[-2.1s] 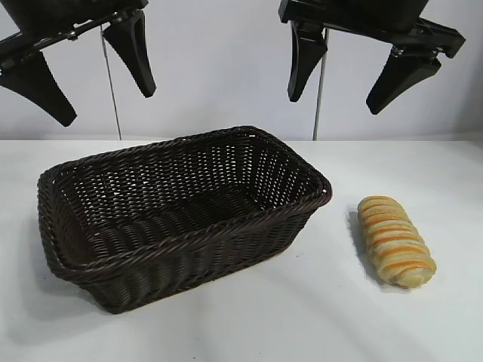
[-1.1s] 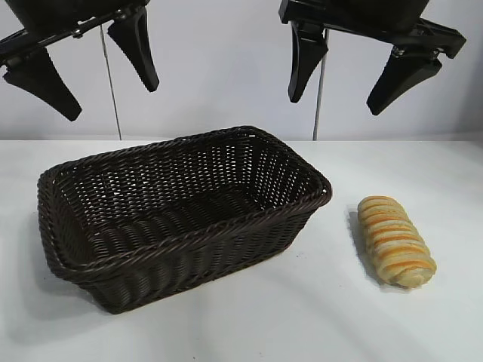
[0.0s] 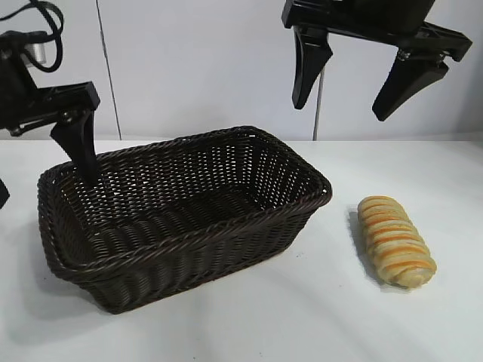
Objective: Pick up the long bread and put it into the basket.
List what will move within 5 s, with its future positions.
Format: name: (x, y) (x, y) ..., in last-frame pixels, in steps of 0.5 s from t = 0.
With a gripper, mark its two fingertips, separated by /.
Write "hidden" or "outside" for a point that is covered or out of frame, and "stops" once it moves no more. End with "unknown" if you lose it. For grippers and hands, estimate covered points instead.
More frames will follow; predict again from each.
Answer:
dark wicker basket: (183, 216) (183, 216) (186, 216) (185, 223) (181, 233) (181, 207) (178, 187) (194, 218) (204, 221) (206, 217) (205, 217)
left gripper: (4, 202)/(93, 184) (29, 229)/(107, 204) (49, 240)/(94, 227) (50, 237)/(76, 236) (44, 229)/(69, 232) (50, 190)/(72, 194) (52, 171)/(74, 175) (70, 197)/(90, 203) (80, 204)/(101, 209) (82, 203)/(104, 206) (48, 208)/(108, 191)

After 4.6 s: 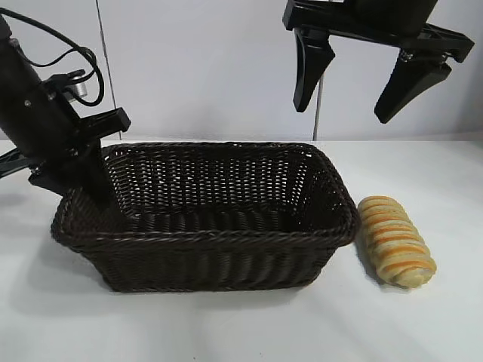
left gripper: (82, 203)/(105, 205) (40, 209)/(109, 187) (17, 161)/(93, 138) (35, 144)/(112, 119) (35, 143)/(113, 118) (44, 141)/(121, 112) (52, 139)/(129, 105) (57, 137)/(133, 101) (58, 136)/(134, 99) stops
right gripper: (300, 111)/(382, 122) (300, 111)/(381, 122) (300, 111)/(381, 122) (300, 111)/(381, 122) (299, 111)/(380, 122) (299, 111)/(380, 122) (299, 111)/(380, 122) (317, 117)/(400, 122) (357, 139)/(442, 133) (391, 188)/(474, 185) (387, 221)/(461, 222)

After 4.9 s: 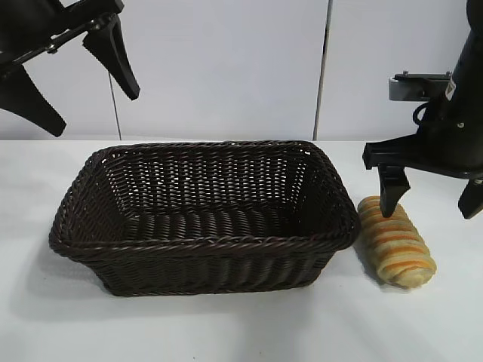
long striped bread: (395, 241) (395, 242) (395, 237) (390, 151) (353, 94) (285, 103) (236, 146) (228, 186) (232, 197) (238, 211) (239, 213)
right gripper: (386, 216)/(466, 217) (391, 243)/(437, 247) (400, 240)/(416, 240) (395, 152)/(412, 151) (362, 97)/(376, 92) (298, 108)/(308, 100) (251, 152)/(261, 142) (242, 190)/(253, 181) (241, 188)/(260, 176) (234, 155)/(276, 135) (275, 139)/(345, 129)

